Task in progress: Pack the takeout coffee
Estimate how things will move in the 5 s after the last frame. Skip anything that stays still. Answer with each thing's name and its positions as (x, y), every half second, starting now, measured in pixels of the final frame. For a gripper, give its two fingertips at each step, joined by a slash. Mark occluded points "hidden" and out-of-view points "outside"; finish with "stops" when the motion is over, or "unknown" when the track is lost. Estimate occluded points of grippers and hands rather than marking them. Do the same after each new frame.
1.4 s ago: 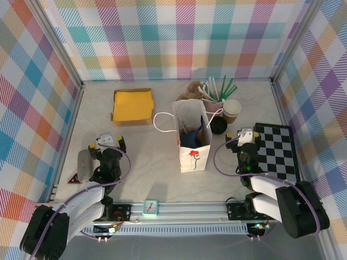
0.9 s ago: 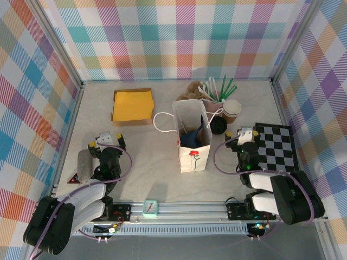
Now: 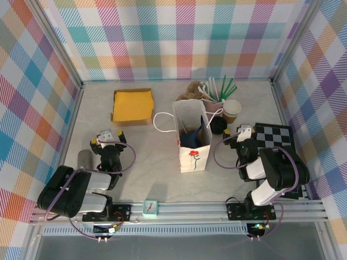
robot's left gripper: (97, 138)/(116, 131) (108, 133)/(127, 131) (110, 124)/(128, 123) (111, 127)/(128, 125) stops
robot's right gripper: (228, 129)/(247, 129) (224, 130)/(243, 127) (229, 120)/(248, 119) (230, 123)/(248, 123) stops

